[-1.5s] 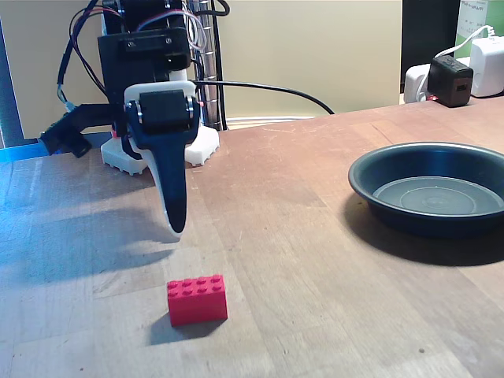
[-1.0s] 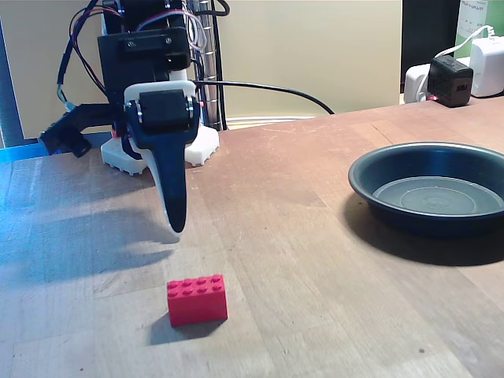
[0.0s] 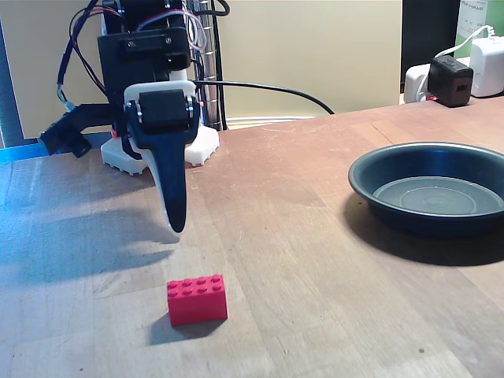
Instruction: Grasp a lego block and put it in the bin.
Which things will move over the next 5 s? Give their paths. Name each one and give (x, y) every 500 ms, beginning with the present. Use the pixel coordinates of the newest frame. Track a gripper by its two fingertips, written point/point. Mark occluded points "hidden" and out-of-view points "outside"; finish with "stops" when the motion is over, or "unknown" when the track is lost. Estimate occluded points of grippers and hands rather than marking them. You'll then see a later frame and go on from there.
black and white gripper: (178, 230)/(176, 235) (182, 209)/(178, 210) (185, 189)/(180, 185) (195, 203)/(189, 196) (208, 242)/(198, 230) (211, 267)/(189, 240) (217, 278)/(194, 249) (218, 292)/(195, 260) (216, 309)/(193, 274) (214, 328)/(194, 289) (203, 312)/(188, 285)

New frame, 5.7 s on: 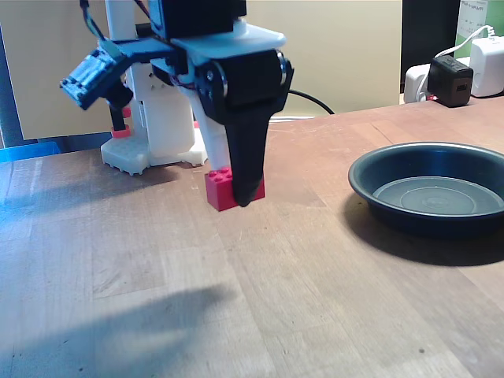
red lego block: (235, 187) (299, 160) (363, 134) (419, 156) (436, 168) (448, 185) (462, 202) stops
black and white gripper: (244, 205)/(227, 186) (306, 176)/(290, 160) (368, 148)/(354, 134) (424, 170)/(409, 154) (443, 180)/(425, 163) (449, 188)/(428, 170) (424, 177)/(407, 166) (338, 171)/(329, 169) (223, 214)/(216, 213) (178, 219)/(172, 218) (163, 225)/(158, 226)

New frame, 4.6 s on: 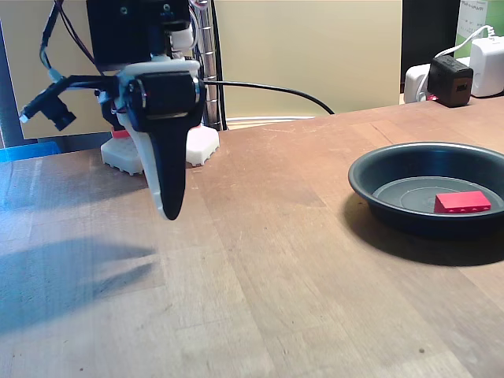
black and white gripper: (172, 218)/(166, 217) (161, 227)/(156, 228) (161, 231)/(160, 235) (166, 229)/(166, 233) (171, 228)/(172, 232) stops

